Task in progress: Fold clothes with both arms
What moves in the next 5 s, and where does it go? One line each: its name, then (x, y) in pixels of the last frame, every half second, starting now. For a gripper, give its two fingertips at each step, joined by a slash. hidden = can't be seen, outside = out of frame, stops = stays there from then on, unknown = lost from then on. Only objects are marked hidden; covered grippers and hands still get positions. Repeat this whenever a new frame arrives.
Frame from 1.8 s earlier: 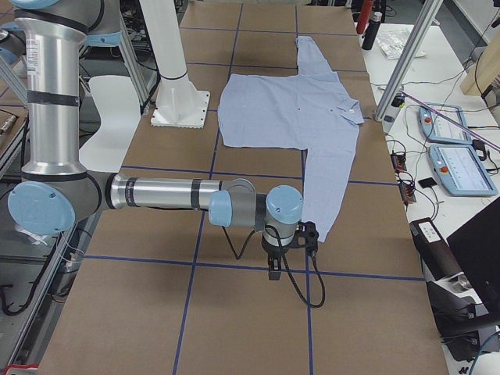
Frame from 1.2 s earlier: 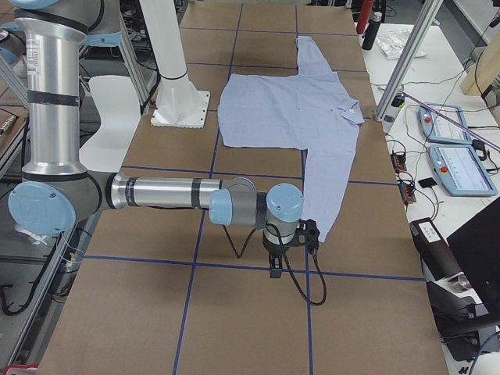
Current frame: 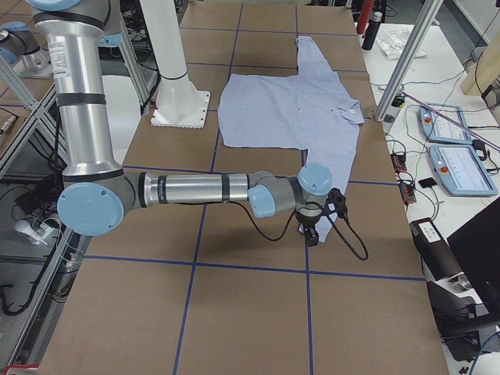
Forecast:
light blue shirt: (297, 125) (297, 125) (297, 125) (297, 125) (297, 125) (297, 125) (297, 124) (296, 121) (295, 119) (294, 113) (293, 109)
robot's right gripper: (301, 217)/(308, 241) (308, 213)/(313, 235) (307, 217)/(311, 238) (303, 220)/(306, 241) (301, 221)/(304, 238) (304, 219)/(306, 229) (310, 212)/(311, 213) (315, 197)/(316, 198) (329, 146)/(329, 147) (335, 97)/(336, 98) (335, 79)/(335, 80)

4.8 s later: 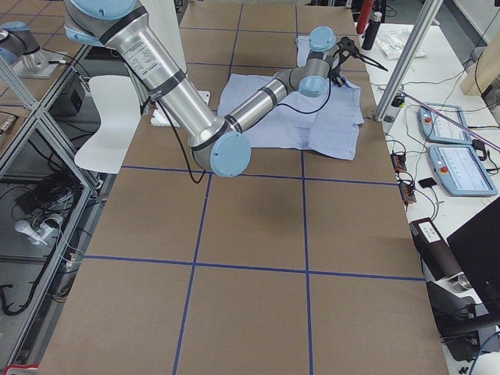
robot's left gripper: outside outside outside outside outside outside outside outside outside (303, 5)/(304, 11) (306, 21)/(308, 28)
robot's right gripper: (335, 83)/(336, 84) (335, 76)/(336, 76) (335, 75)/(336, 76) (328, 81)/(329, 81) (323, 89)/(324, 90) (320, 88)/(322, 89) (313, 80)/(321, 85) (313, 78)/(322, 84) (313, 71)/(322, 79) (308, 81)/(316, 92) (306, 90)/(313, 102)

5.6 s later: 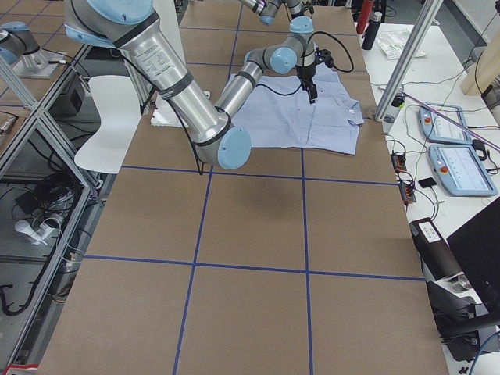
robot's left gripper: (304, 34)/(305, 41) (301, 36)/(303, 42) (301, 36)/(302, 42) (301, 36)/(303, 41) (302, 35)/(303, 41) (302, 36)/(303, 40) (301, 36)/(303, 41) (302, 38)/(303, 40) (303, 39)/(303, 39) (313, 24)/(313, 24) outside
robot's right gripper: (305, 91)/(312, 103) (305, 90)/(312, 102) (305, 90)/(312, 103) (305, 91)/(312, 103) (306, 93)/(313, 106) (306, 92)/(313, 105) (306, 92)/(313, 105) (306, 93)/(313, 105) (306, 93)/(314, 106) (307, 94)/(314, 106) (307, 101)/(313, 116)

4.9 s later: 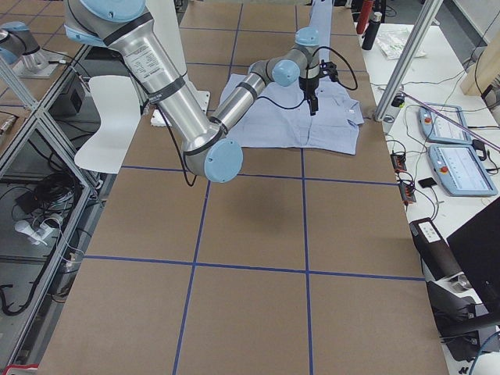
light blue shirt: (292, 103) (292, 103) (292, 102) (292, 102) (291, 104) (291, 105) (290, 108) (289, 110) stops
robot's left gripper: (323, 1)/(323, 1) outside outside outside (322, 1)/(322, 1) (316, 20)/(316, 20) (317, 43)/(318, 43) (322, 53)/(322, 53) (318, 73)/(318, 73) (306, 102)/(306, 102) (300, 111)/(300, 111)
robot's right gripper: (307, 100)/(313, 115) (311, 103)/(315, 119) (315, 104)/(319, 120) (318, 104)/(320, 121) (318, 106)/(320, 123) (318, 107)/(320, 125) (319, 110)/(320, 129) (319, 112)/(320, 130) (319, 112)/(320, 131) (319, 114)/(320, 133) (319, 116)/(320, 135)

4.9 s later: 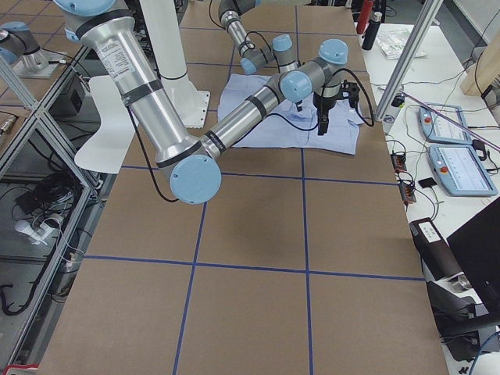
robot's left gripper: (300, 111)/(300, 111) (300, 114)/(301, 114) (297, 114)/(300, 116) (297, 110)/(301, 114) (295, 92)/(299, 97) (292, 72)/(294, 77) (311, 71)/(314, 77) (334, 67)/(339, 74) (342, 65)/(347, 72) (339, 73)/(343, 80) (337, 77)/(340, 83)
robot's right gripper: (319, 116)/(320, 134) (319, 118)/(320, 136) (319, 118)/(320, 137) (314, 118)/(315, 137) (288, 119)/(288, 137) (266, 118)/(265, 135) (252, 117)/(249, 133) (246, 116)/(244, 132) stops

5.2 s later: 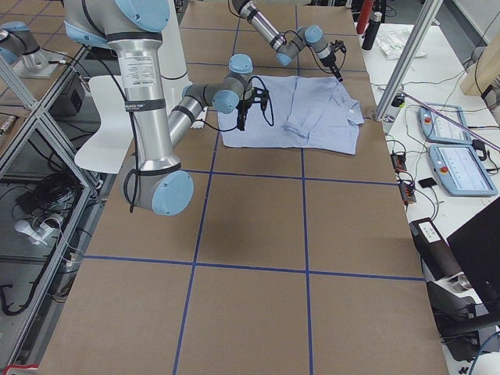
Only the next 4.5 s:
robot's left gripper: (338, 76)/(341, 82) (340, 77)/(341, 79) (340, 78)/(340, 79) (341, 76)/(341, 76) (342, 73)/(342, 73) (340, 70)/(343, 74) (326, 59)/(330, 66) (309, 46)/(312, 52) (304, 43)/(307, 49) (304, 44)/(307, 50)
robot's right gripper: (245, 114)/(242, 130) (245, 114)/(242, 131) (245, 115)/(242, 131) (245, 114)/(242, 130) (245, 114)/(242, 130) (245, 116)/(242, 132) (238, 122)/(236, 137) (234, 131)/(233, 144) (233, 133)/(232, 146) (229, 138)/(228, 146)

